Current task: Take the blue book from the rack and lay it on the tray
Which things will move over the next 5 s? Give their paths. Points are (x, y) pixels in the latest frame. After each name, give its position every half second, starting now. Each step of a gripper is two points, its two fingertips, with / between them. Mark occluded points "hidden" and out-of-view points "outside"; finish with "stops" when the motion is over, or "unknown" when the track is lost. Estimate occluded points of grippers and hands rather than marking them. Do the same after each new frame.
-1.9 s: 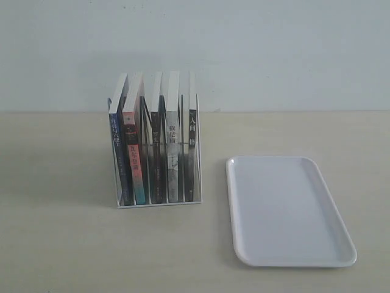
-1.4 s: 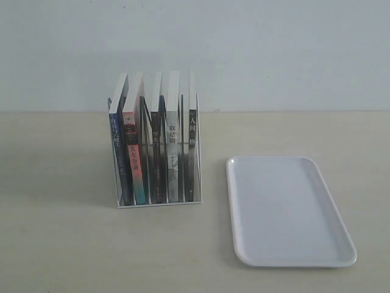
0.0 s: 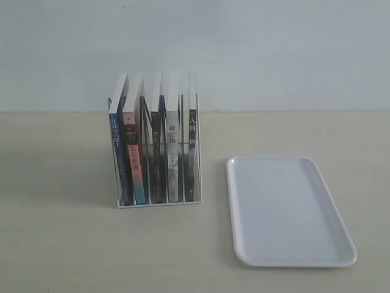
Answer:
black book with white title: (192, 137) (192, 137) (192, 137) (192, 137) (192, 137) (192, 127) (192, 116) (193, 112) (192, 122) (193, 132) (193, 136)
robot's right gripper: outside (221, 20)/(222, 20) (197, 74)/(203, 73) (175, 84)/(209, 81) (185, 103)/(218, 103) (196, 112)/(202, 112) (195, 75)/(202, 75) (195, 76)/(203, 76) (193, 97)/(200, 97) (183, 94)/(208, 94) (150, 65)/(178, 70)

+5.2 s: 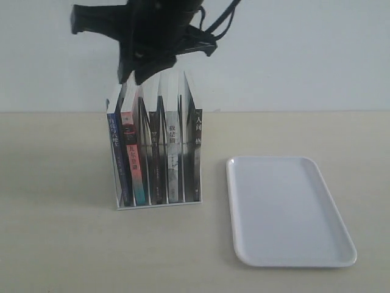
dark brown book: (155, 139) (155, 139) (155, 139) (155, 139) (157, 139) (158, 139) (155, 115) (154, 103) (156, 120) (156, 132) (155, 135)
robot's right gripper: (118, 79)/(134, 81) (117, 66)/(130, 63) (134, 76)/(157, 75) (140, 99)/(157, 97) (146, 98)/(162, 95) (148, 113)/(162, 111) (152, 103)/(159, 101) (151, 61)/(158, 61) (153, 76)/(161, 75) (140, 90)/(162, 86) (97, 51)/(126, 52)

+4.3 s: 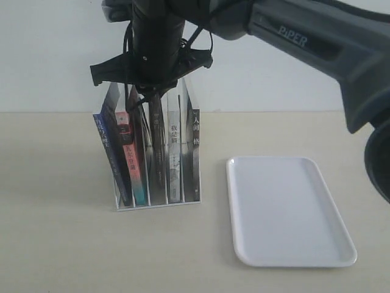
blue book: (114, 140) (114, 140) (114, 140) (114, 140) (114, 140) (114, 140) (114, 140) (120, 142) (122, 140) (118, 95) (118, 56)
dark brown book: (157, 131) (155, 134) (154, 137) (152, 140) (152, 140) (152, 140) (152, 140) (161, 139) stops
robot's right gripper: (152, 94)/(159, 93) (127, 63)/(157, 62) (83, 55)/(87, 56) (24, 61)/(44, 58) (59, 83)/(94, 76) (83, 100)/(114, 95) (85, 111)/(115, 107) (102, 119)/(120, 116) (112, 116)/(120, 114) (108, 30)/(118, 29) outside

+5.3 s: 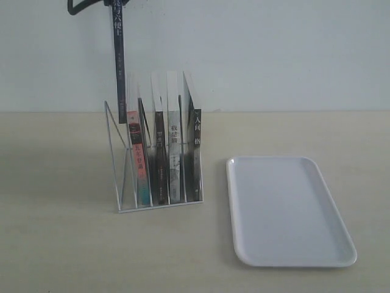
blue book: (119, 59) (127, 40) hidden hidden hidden hidden (295, 104) (274, 141) (254, 179) (264, 184) (283, 179)
robot's right gripper: outside outside outside outside outside (356, 72)/(364, 63) (315, 111)/(316, 101) (290, 164)/(287, 154) (270, 197)/(268, 187) (277, 204)/(276, 195) (302, 191)/(303, 181)

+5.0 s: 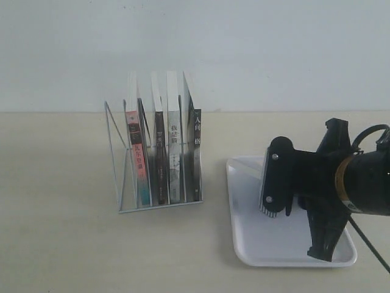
blue book: (285, 178) (285, 195) (286, 210) stops
robot's right gripper: (302, 194)/(304, 179) (313, 212)/(323, 174) (298, 187)/(326, 151) (326, 174)/(328, 173) (326, 174)/(328, 173) (331, 170)/(332, 169) outside outside outside outside outside

